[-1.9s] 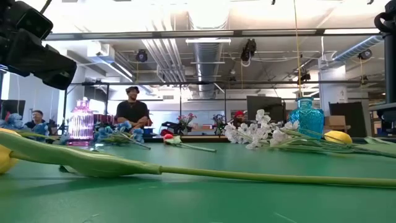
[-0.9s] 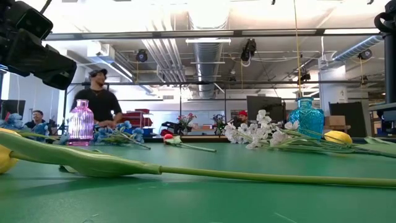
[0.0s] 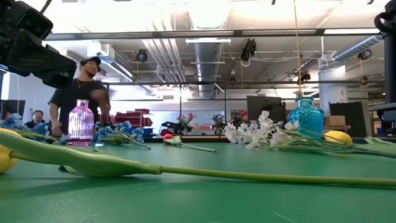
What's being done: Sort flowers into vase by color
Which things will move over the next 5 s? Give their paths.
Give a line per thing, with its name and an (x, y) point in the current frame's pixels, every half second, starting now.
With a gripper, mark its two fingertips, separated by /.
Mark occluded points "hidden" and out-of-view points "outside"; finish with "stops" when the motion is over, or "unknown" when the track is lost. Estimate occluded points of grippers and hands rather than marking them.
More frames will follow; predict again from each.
white flower bunch: (290, 136) (290, 136) (290, 136) (290, 136) (290, 136) (290, 136) (290, 136) (290, 136) (290, 136) (289, 136) (277, 129)
robot's left gripper: (71, 65)/(71, 65) (71, 65)/(71, 65) (77, 37)/(77, 37) outside outside outside outside (142, 23)/(142, 23) (142, 28)/(142, 28) stops
robot's right gripper: outside outside outside outside/(300, 18) (298, 47)/(297, 65) (291, 32)/(291, 52) (283, 49)/(287, 64) (293, 80)/(304, 91) (304, 122)/(323, 129) (311, 154)/(324, 153) (308, 153)/(310, 153)

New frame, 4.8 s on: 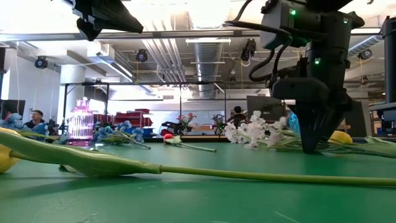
white flower bunch: (286, 136) (263, 120) (230, 20) (213, 15) (171, 21) (140, 29) (127, 31) (118, 31) (113, 31) (113, 32) (146, 16)
robot's left gripper: (142, 29)/(142, 29) (142, 29)/(142, 29) (144, 24)/(144, 24) outside outside outside outside outside outside outside outside
robot's right gripper: (310, 157)/(317, 156) (294, 130)/(294, 131) (229, 33)/(229, 34) (205, 6)/(206, 7) (163, 10)/(163, 11) (137, 21)/(138, 22) (119, 26)/(119, 26) (119, 15)/(120, 15) (113, 21)/(113, 22) (113, 25)/(114, 25) (130, 14)/(130, 14)

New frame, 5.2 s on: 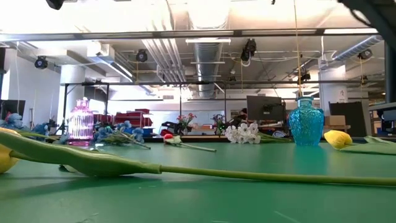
white flower bunch: (168, 5) (236, 9) (262, 17) (284, 25) (292, 32) (293, 41) (291, 57) (289, 66) stops
robot's left gripper: outside outside outside outside (124, 1)/outside (124, 1)/outside (127, 5)/outside (130, 21)/(137, 11) (128, 46)/(139, 33) (92, 74)/(106, 60) (27, 90)/(43, 82)
robot's right gripper: outside outside (256, 8)/(256, 8) (282, 30)/(283, 30) (288, 41)/(288, 41) (288, 52)/(289, 52) (289, 61)/(296, 63) (291, 62)/(304, 66) (300, 68)/(315, 74) (304, 67)/(319, 76) (305, 65)/(319, 77)

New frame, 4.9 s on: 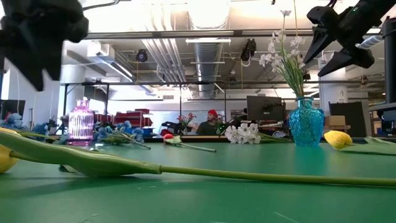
blue flower bunch: (28, 131) (28, 131) (29, 132) (30, 132) (31, 131) (37, 126) (46, 118) (99, 51) (122, 18) (100, 28) (85, 33)
robot's left gripper: (38, 89)/(53, 80) outside/(14, 102) outside outside outside outside outside (116, 32)/(116, 32) (124, 14)/(124, 14) (100, 30)/(100, 30) (88, 35)/(88, 35)
robot's right gripper: (305, 65)/(319, 77) (305, 67)/(318, 78) (302, 76)/(316, 85) (300, 74)/(313, 84) (298, 75)/(311, 84) (298, 75)/(311, 84) (298, 73)/(310, 83) (291, 63)/(301, 74) (284, 56)/(294, 68) stops

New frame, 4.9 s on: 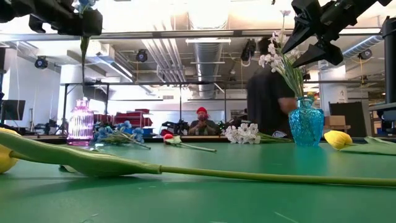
blue flower bunch: (85, 31) (85, 41) (87, 42) (88, 46) (86, 52) (91, 76) (92, 82) stops
robot's left gripper: (88, 33)/(88, 33) (88, 42)/(88, 42) (90, 44)/(90, 44) (91, 46)/(91, 46) (85, 50)/(92, 50) (83, 58)/(98, 60) (89, 59)/(103, 62) (87, 51)/(101, 53) (106, 58)/(116, 52) (104, 54)/(109, 44) (92, 38)/(85, 19)
robot's right gripper: (282, 56)/(292, 68) (282, 56)/(292, 68) (282, 56)/(292, 68) (283, 57)/(292, 69) (284, 61)/(293, 72) (284, 61)/(293, 72) (284, 60)/(294, 72) (285, 65)/(294, 80) (314, 77)/(327, 94) (377, 100)/(392, 110) outside

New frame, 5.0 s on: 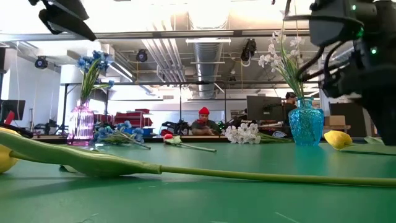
yellow tulip: (363, 144) (360, 144) (354, 142) (291, 96) (229, 50) (218, 43) (213, 42) (176, 38) (138, 35) (101, 31) (95, 37)
robot's left gripper: (92, 38)/(85, 19) (73, 43)/(56, 22) (78, 36)/(63, 12) (123, 11)/outside (180, 16)/outside (215, 21)/(219, 4) (220, 22)/(220, 21) (219, 23)/(219, 23) (173, 36)/(173, 36) (111, 38)/(111, 38) (97, 41)/(97, 41)
robot's right gripper: outside outside outside (273, 100)/(273, 100) outside outside outside outside outside outside/(214, 1) outside/(213, 5)

